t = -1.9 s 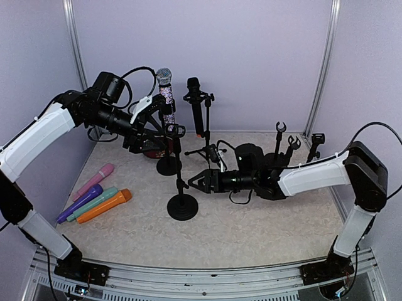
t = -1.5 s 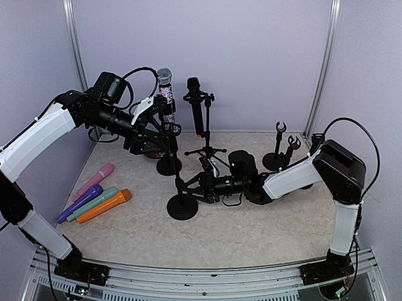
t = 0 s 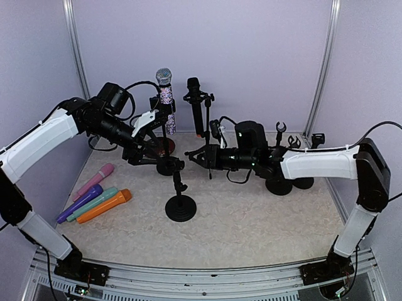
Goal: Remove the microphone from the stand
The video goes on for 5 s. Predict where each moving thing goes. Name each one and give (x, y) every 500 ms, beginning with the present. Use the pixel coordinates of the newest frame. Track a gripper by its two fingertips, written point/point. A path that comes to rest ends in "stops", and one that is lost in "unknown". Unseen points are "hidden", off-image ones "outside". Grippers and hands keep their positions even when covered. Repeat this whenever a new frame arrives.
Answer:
black round-base stand with clip: (180, 191) (180, 191) (180, 191) (196, 180) (226, 165) (249, 154) (261, 149) stops
black microphone with orange end: (196, 107) (196, 107) (196, 107) (196, 107) (194, 104) (194, 104) (194, 104) (194, 104) (194, 104) (191, 104) (197, 116)
robot's left gripper: (161, 147)/(161, 162) (134, 151)/(137, 165) (125, 147)/(128, 162) (124, 148)/(128, 162) (125, 144)/(128, 159) (125, 145)/(128, 159) (124, 145)/(127, 160) stops
robot's right gripper: (189, 158)/(197, 159) (163, 149)/(184, 139) (166, 177)/(184, 163) (181, 166)/(190, 158) (223, 148)/(232, 141) (250, 136)/(259, 131) (260, 127)/(277, 116) (216, 87)/(238, 77) (208, 116)/(221, 108) (207, 108)/(211, 106) (215, 120)/(217, 119)

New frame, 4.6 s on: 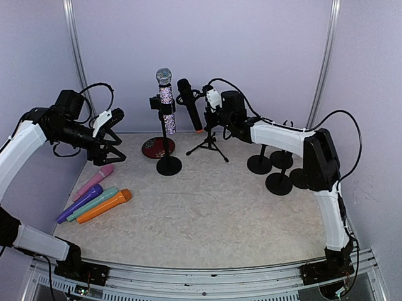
black microphone with orange end: (190, 104) (200, 120) (186, 142) (173, 150) (166, 152) (162, 144) (150, 124) (121, 105) (102, 123) (107, 184) (109, 212)
black tripod stand with ring mount: (205, 124) (216, 132) (203, 162) (192, 170) (186, 172) (185, 172) (185, 172) (187, 168) (193, 161) (201, 157) (204, 155)
robot's left gripper: (121, 143)/(125, 158) (122, 143)/(126, 158) (137, 140)/(139, 158) (156, 122)/(157, 142) (163, 127)/(165, 144) (161, 129)/(162, 140) (152, 96)/(153, 109) (109, 65)/(110, 82) (103, 102)/(106, 120) (118, 167)/(118, 181) (132, 202)/(132, 213)
robot's right gripper: (208, 109)/(210, 108) (219, 123)/(221, 122) (207, 143)/(209, 142) (193, 152)/(195, 151) (187, 155)/(189, 154) (187, 156)/(188, 155) (188, 155)/(190, 154) (185, 154)/(187, 153) (198, 145)/(199, 144) (203, 143)/(205, 142) (211, 139)/(212, 138)

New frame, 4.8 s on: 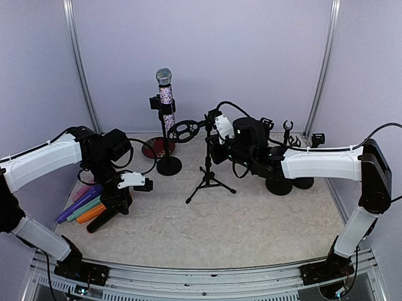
pink microphone: (94, 181) (91, 181) (87, 180) (85, 179) (83, 178) (80, 177) (77, 177) stops
robot's left gripper: (128, 201)/(127, 212) (135, 204)/(137, 214) (136, 200)/(140, 213) (141, 186)/(148, 206) (132, 164)/(142, 182) (123, 162)/(135, 178) (123, 163)/(134, 179) (123, 166)/(135, 182) stops
robot's right gripper: (208, 139)/(210, 139) (211, 138)/(213, 137) (210, 139)/(212, 136) (211, 147)/(225, 135) (212, 161)/(222, 164) (204, 160)/(209, 162) (205, 159)/(207, 161) (209, 161)/(212, 161) (206, 161)/(214, 158) (215, 152)/(221, 156) (210, 156)/(213, 160)

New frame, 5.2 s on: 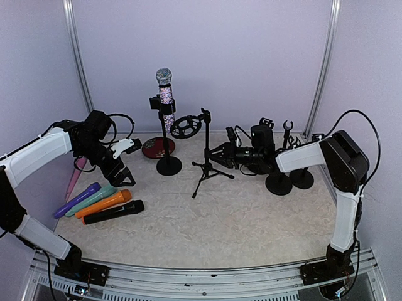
black tripod stand with ring mount: (203, 150) (202, 150) (202, 150) (199, 149) (199, 149) (198, 149) (198, 149) (198, 149) (197, 149) (198, 154) (202, 159)
robot's left gripper: (123, 168)/(134, 184) (123, 168)/(133, 184) (123, 168)/(133, 185) (122, 170)/(132, 187) (122, 170)/(131, 187) (124, 166)/(133, 184) (140, 159)/(149, 177) (159, 145)/(167, 161) (160, 146)/(168, 162) (159, 147)/(167, 163) (156, 150)/(163, 166)
robot's right gripper: (209, 154)/(211, 157) (208, 155)/(210, 157) (208, 157)/(210, 157) (207, 169)/(215, 166) (202, 151)/(209, 155) (203, 154)/(205, 156) (203, 154)/(205, 155) (202, 155)/(205, 155) (201, 156)/(205, 154) (205, 159)/(213, 157) (212, 151)/(220, 156)

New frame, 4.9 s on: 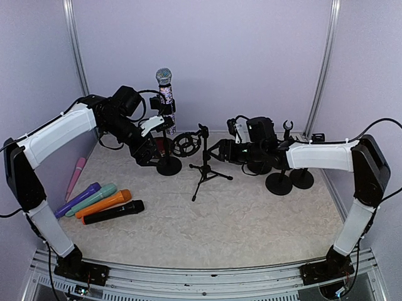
robot's left gripper: (157, 149)/(164, 165) (155, 150)/(161, 167) (153, 152)/(160, 170) (153, 153)/(160, 170) (153, 154)/(159, 171) (152, 155)/(158, 172) stops
robot's right gripper: (209, 151)/(220, 154) (206, 155)/(212, 161) (205, 155)/(207, 158) (207, 156)/(209, 157) (204, 156)/(208, 156) (208, 147)/(217, 146) (208, 160)/(213, 163) (205, 155)/(208, 159) stops

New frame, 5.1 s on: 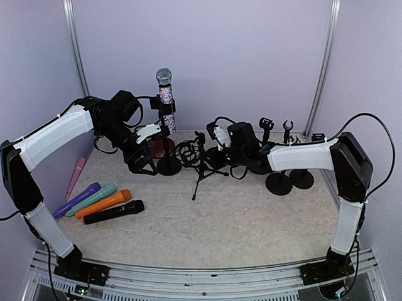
black tripod stand with ring mount: (199, 162) (202, 166) (202, 166) (202, 166) (209, 154) (217, 142) stops
glittery microphone with silver head: (166, 100) (166, 100) (166, 100) (166, 100) (166, 100) (166, 100) (166, 100) (165, 100) (165, 100) (166, 103) (171, 112)
black round-base stand with clamp: (166, 138) (166, 138) (166, 138) (166, 138) (166, 138) (166, 138) (166, 138) (165, 138) (165, 138) (165, 144) (166, 157)
robot's left gripper: (150, 156)/(156, 174) (150, 157)/(155, 175) (150, 157)/(155, 175) (134, 140)/(144, 155) (121, 134)/(133, 146) (129, 130)/(140, 141) (132, 126)/(143, 136) (122, 124)/(134, 136) (120, 126)/(132, 138) (119, 127)/(131, 139) (139, 132)/(148, 147)
robot's right gripper: (203, 156)/(207, 155) (206, 149)/(218, 143) (214, 155)/(225, 149) (204, 165)/(216, 159) (209, 148)/(217, 146) (222, 146)/(238, 142) (189, 107)/(212, 99) (160, 113)/(179, 98) (161, 111)/(171, 102) (160, 111)/(169, 105) (172, 127)/(179, 120)

